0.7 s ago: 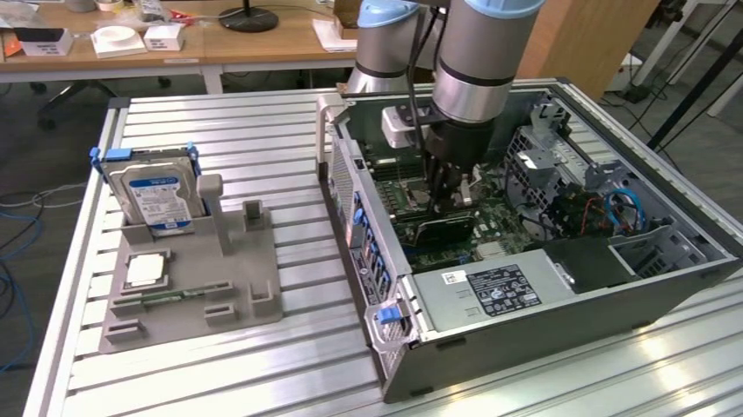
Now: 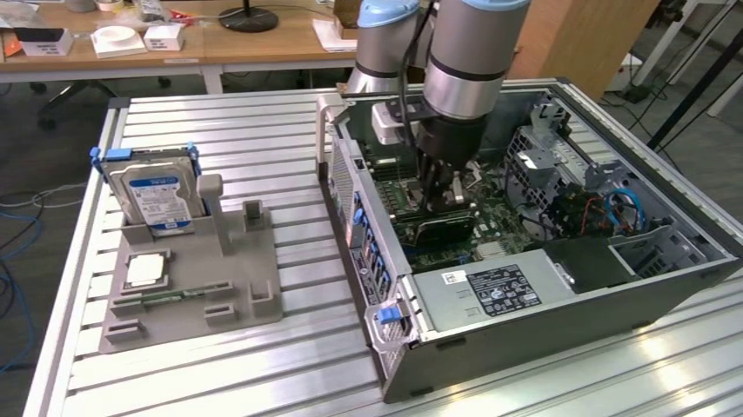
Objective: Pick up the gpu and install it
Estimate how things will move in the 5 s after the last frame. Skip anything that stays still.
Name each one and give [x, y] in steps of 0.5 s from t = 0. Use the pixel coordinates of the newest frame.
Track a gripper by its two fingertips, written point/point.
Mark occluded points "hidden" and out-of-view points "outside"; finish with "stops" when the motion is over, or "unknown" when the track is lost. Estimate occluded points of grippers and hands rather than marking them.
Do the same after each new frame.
gripper: [427, 215]/[427, 215] [426, 211]/[426, 211] [420, 210]/[421, 210] [414, 209]/[414, 210] [407, 210]/[407, 210] [399, 210]/[399, 211] [392, 211]/[392, 212] [386, 212]/[386, 212] stops

